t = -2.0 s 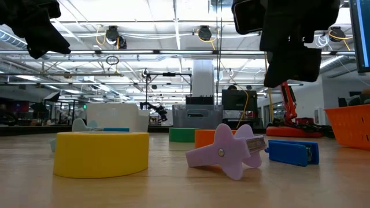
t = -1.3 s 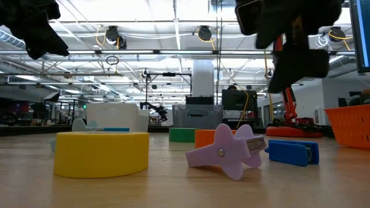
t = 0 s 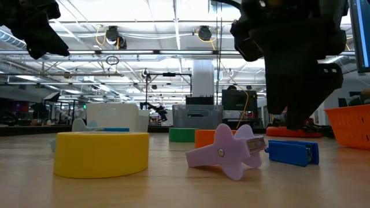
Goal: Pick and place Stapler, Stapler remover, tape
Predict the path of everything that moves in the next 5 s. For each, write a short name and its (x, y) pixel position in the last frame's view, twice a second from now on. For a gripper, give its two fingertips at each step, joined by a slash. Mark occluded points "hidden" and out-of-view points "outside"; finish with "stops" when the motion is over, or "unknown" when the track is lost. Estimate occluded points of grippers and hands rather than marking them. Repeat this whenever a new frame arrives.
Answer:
blue stapler: (293, 153) (293, 153) (293, 153) (293, 153) (293, 153) (295, 153) (310, 151) (317, 150) stops
robot's right gripper: (269, 110)/(290, 126) (266, 121)/(287, 138) (266, 146)/(289, 159) (264, 146)/(287, 160) (260, 146)/(281, 159) (290, 161)/(305, 164) (300, 163)/(308, 164) (301, 163)/(307, 164) (299, 159)/(311, 162) (319, 158)/(329, 162) (319, 158)/(333, 162)

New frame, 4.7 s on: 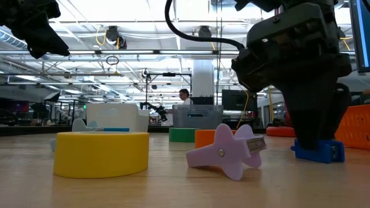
blue stapler: (319, 150) (319, 150) (319, 149) (318, 143) (231, 62) (206, 49) (180, 36) (156, 27) (144, 29) (145, 24) (143, 21)
robot's left gripper: (70, 55)/(69, 50) (70, 55)/(69, 50) (70, 55)/(69, 51) (70, 55)/(69, 51) (71, 54)/(70, 50) (90, 35)/(89, 29) (122, 42)/(123, 38) (133, 37)/(135, 32) (132, 39)/(136, 31) (137, 26)/(139, 10) (144, 35)/(145, 18)
robot's right gripper: (323, 158)/(334, 162) (316, 159)/(330, 162) (327, 171)/(335, 172) (312, 146)/(317, 148) (226, 66)/(231, 71) (166, 35)/(168, 41) (164, 28)/(165, 33) (153, 24)/(154, 29) (143, 24)/(144, 28) (143, 20)/(144, 24) (143, 16)/(143, 20)

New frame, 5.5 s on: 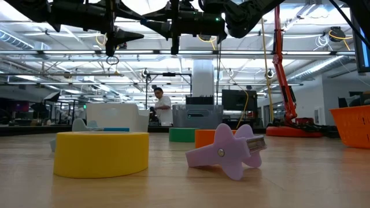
blue stapler: (143, 22) (142, 21) (141, 23) (138, 30) (137, 32) (137, 31) (138, 30) (135, 31) (135, 32) stops
robot's left gripper: (145, 36)/(146, 20) (145, 33)/(146, 17) (146, 31)/(146, 15) (146, 29)/(146, 12) (143, 37)/(143, 20) (143, 35)/(143, 22) (144, 32)/(144, 22) (144, 32)/(144, 22) (143, 28)/(143, 27) (142, 36)/(142, 22) (147, 37)/(146, 27)
robot's right gripper: (143, 17)/(143, 21) (141, 16)/(141, 21) (139, 18)/(140, 23) (136, 29)/(136, 33) stops

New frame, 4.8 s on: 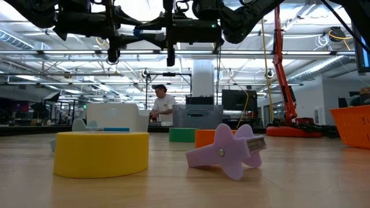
blue stapler: (138, 32) (138, 32) (138, 33) (129, 56) (123, 81) (123, 95) hidden hidden hidden hidden hidden
robot's left gripper: (145, 38)/(145, 25) (147, 32)/(147, 28) (147, 32)/(147, 29) (142, 44)/(142, 41) (125, 84)/(127, 81) (134, 103)/(136, 102) (131, 118)/(134, 118) (130, 125)/(136, 124) (133, 79)/(139, 75) (99, 48)/(102, 42) (87, 35)/(87, 27)
robot's right gripper: (136, 27)/(136, 32) (136, 28)/(136, 32) (135, 26)/(136, 33) (139, 39)/(141, 49) (148, 47)/(148, 57) (147, 43)/(147, 53) (147, 38)/(146, 48) (146, 35)/(146, 45) (149, 28)/(147, 39) (153, 5)/(149, 17) (162, 35)/(162, 44)

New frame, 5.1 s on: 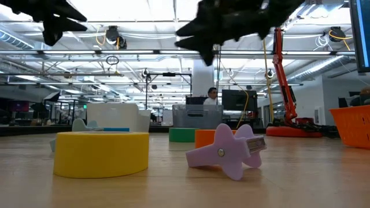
orange tape roll: (216, 140) (216, 140) (216, 140) (216, 140) (216, 140) (216, 140) (216, 140) (216, 140) (218, 140) (219, 135) (205, 93)
robot's left gripper: (88, 31)/(88, 23) (94, 41)/(93, 32) (91, 46)/(89, 38) (89, 51)/(88, 43) stops
robot's right gripper: (174, 34)/(174, 44) (219, 39)/(217, 53) (230, 75)/(229, 86) (224, 76)/(224, 88) (218, 75)/(216, 83) (221, 79)/(218, 85) (220, 81)/(216, 94) (215, 103)/(211, 112) (217, 139)/(214, 143) (215, 145)/(214, 146) (206, 74)/(206, 77)

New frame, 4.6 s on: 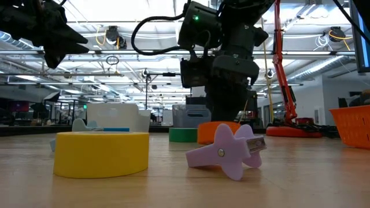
orange tape roll: (219, 133) (201, 83) (193, 63) (197, 89) (201, 114) (201, 126) (201, 131) stops
green tape roll: (184, 135) (184, 135) (184, 135) (184, 135) (184, 135) (184, 135) (184, 135) (184, 135) (184, 135) (186, 135) (181, 101)
robot's right gripper: (216, 145)/(216, 146) (195, 58)/(195, 60) (189, 79)/(190, 79) (197, 112)/(198, 112) (200, 117)/(201, 117) (200, 117)/(202, 116) (186, 54)/(186, 58) (185, 82)/(181, 84) (190, 121)/(182, 121) (193, 139)/(187, 136) (189, 126)/(188, 126)

